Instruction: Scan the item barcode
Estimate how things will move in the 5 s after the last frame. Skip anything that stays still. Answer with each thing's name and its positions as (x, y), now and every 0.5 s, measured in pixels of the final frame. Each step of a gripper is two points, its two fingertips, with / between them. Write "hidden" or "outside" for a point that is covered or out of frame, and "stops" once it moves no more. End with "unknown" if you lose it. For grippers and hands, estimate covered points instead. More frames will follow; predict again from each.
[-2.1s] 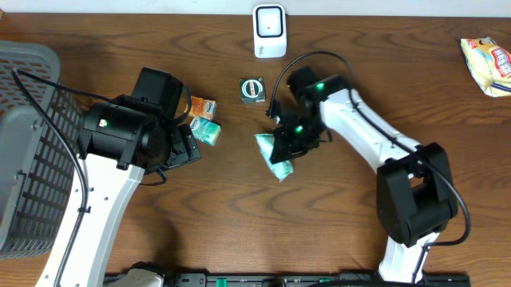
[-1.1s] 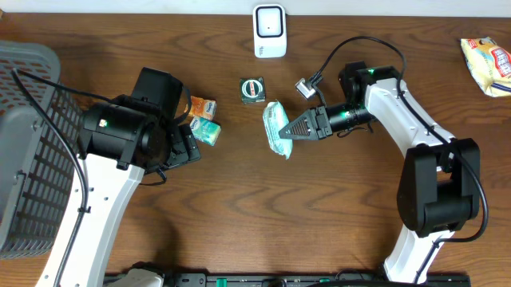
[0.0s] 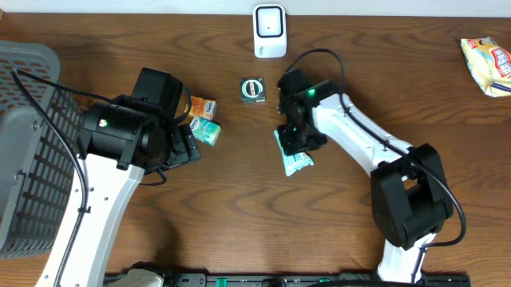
light teal wipes packet: (293, 151) (293, 151) (293, 151) (291, 151) (290, 150) (288, 148) (288, 148) (276, 146) (302, 124) hidden hidden
robot's right gripper: (286, 151)/(300, 148) (299, 128)/(323, 128) (293, 149)/(314, 151) (294, 156)/(294, 156) (298, 142)/(298, 142) (284, 141)/(312, 139) (269, 150)/(294, 152) (277, 150)/(277, 150) (306, 131)/(306, 131) (329, 140)/(329, 140) (302, 158)/(311, 154)

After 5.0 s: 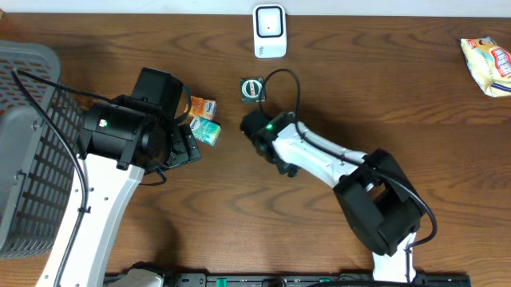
light teal wipes packet: hidden hidden (299, 155) (297, 157) (295, 159) (294, 159) (294, 157) (291, 153) (288, 150) (281, 127) (274, 103)
robot's right gripper: (302, 158)/(311, 154) (283, 147)/(301, 141) (314, 140)/(315, 140) (298, 157)/(298, 157) (286, 161)/(286, 161) (287, 163)/(287, 163) (300, 144)/(325, 142) (294, 159)/(314, 160) (296, 159)/(296, 159) (283, 114)/(283, 114) (282, 108)/(282, 108)

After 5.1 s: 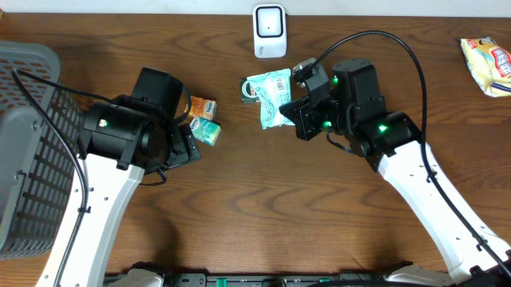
light teal wipes packet: (272, 98) (272, 98) (273, 98) (273, 98) hidden hidden hidden hidden hidden (345, 124) (335, 133)
robot's right gripper: (282, 108)/(282, 108) (283, 109)/(283, 109) (283, 109)/(283, 109) (288, 113)/(288, 113) (347, 131)/(347, 131) (361, 152)/(361, 152) (333, 159)/(338, 156) (332, 159)/(332, 159) (345, 136)/(345, 136) (358, 128)/(358, 128) (330, 149)/(335, 144)

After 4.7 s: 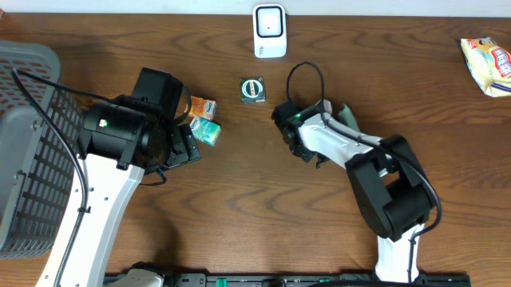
light teal wipes packet: (345, 124) (328, 140) (328, 143) (328, 143) (328, 143) (324, 143) (298, 92) (271, 18) (278, 19) (292, 29) (389, 52)
robot's right gripper: (352, 136)/(353, 136) (315, 161)/(321, 155) (322, 144)/(340, 137) (329, 139)/(350, 137) (324, 143)/(338, 141) (325, 142)/(325, 142) (295, 83)/(296, 83) (271, 23)/(271, 23) (273, 22)/(273, 22) (286, 27)/(286, 27) (391, 45)/(392, 45)

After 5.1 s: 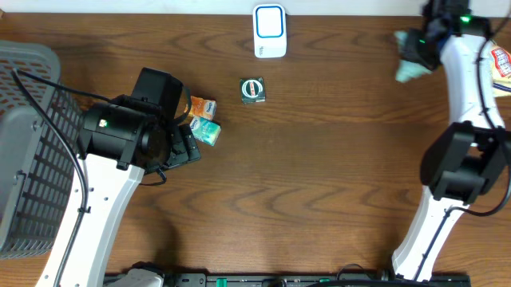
light teal wipes packet: (412, 57) (464, 95) hidden (464, 95) stops
dark green box with round label: (252, 89) (252, 89) (252, 89) (252, 89) (252, 89) hidden hidden hidden hidden (263, 88) hidden
robot's right gripper: (415, 54)/(420, 55) (418, 65)/(455, 76) (325, 70)/(353, 77) (252, 83)/(287, 80) (234, 79)/(270, 77) (238, 92)/(272, 92) (246, 99)/(273, 96) (267, 103)/(294, 101) (246, 79)/(276, 80) (245, 71)/(276, 76) (251, 86)/(277, 90)

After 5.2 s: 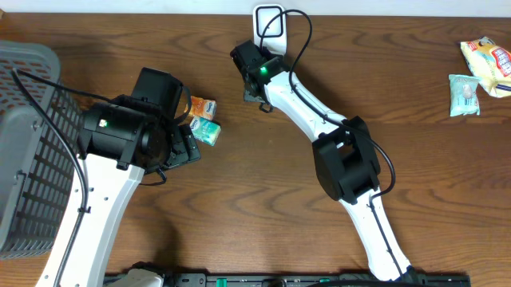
dark green box with round label: hidden hidden hidden (283, 85) hidden hidden hidden (276, 90) (276, 90) (291, 112) (305, 133)
robot's right gripper: (259, 92)/(282, 96) (277, 88)/(302, 91) (262, 69)/(297, 71) (270, 85)/(300, 73) (278, 89)/(300, 79) (271, 120)/(286, 111) (262, 106)/(290, 99) (262, 80)/(291, 82) (267, 89)/(289, 91) (275, 101)/(294, 101) (295, 137)/(318, 132)

